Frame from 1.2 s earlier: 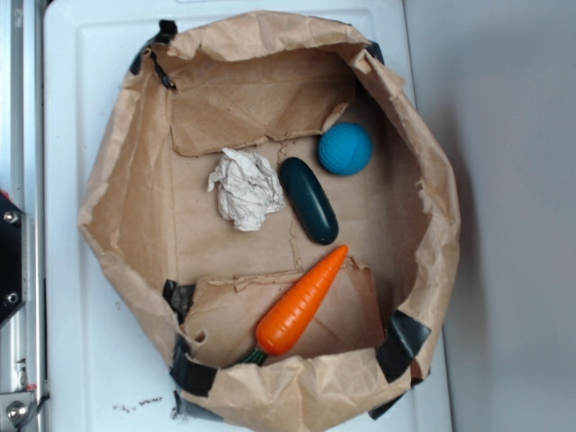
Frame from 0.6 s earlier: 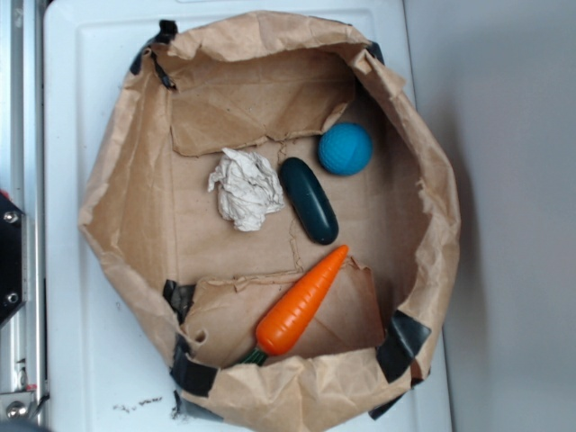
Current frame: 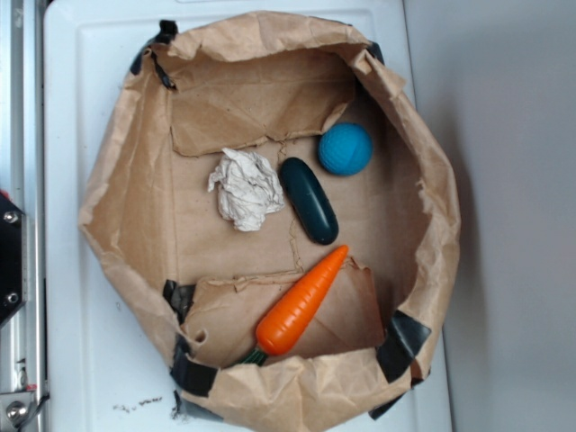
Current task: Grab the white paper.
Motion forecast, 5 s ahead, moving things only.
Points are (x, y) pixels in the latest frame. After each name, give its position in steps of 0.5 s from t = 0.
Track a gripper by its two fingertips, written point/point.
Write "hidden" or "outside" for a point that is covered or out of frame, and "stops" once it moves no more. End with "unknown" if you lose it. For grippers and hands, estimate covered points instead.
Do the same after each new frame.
crumpled white paper: (246, 189) hidden (246, 189) (246, 189) (246, 189) (246, 189) (246, 189) (246, 189) (247, 190) (251, 192) (262, 181)
black robot gripper: outside outside (236, 144)/(223, 296) (268, 123)/(251, 258) (281, 117)/(265, 245) (291, 118)/(271, 238) (301, 121)/(274, 233) (280, 121)/(248, 231) (258, 126)/(230, 234) (263, 142)/(242, 241) (273, 138)/(255, 230)

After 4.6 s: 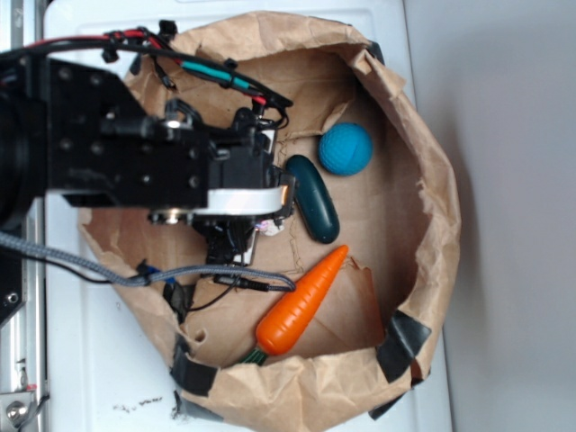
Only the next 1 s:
crumpled white paper: (252, 193) (264, 178) (276, 164)
black robot gripper: (264, 146)/(244, 243) (275, 136)/(257, 227) (287, 126)/(271, 211)

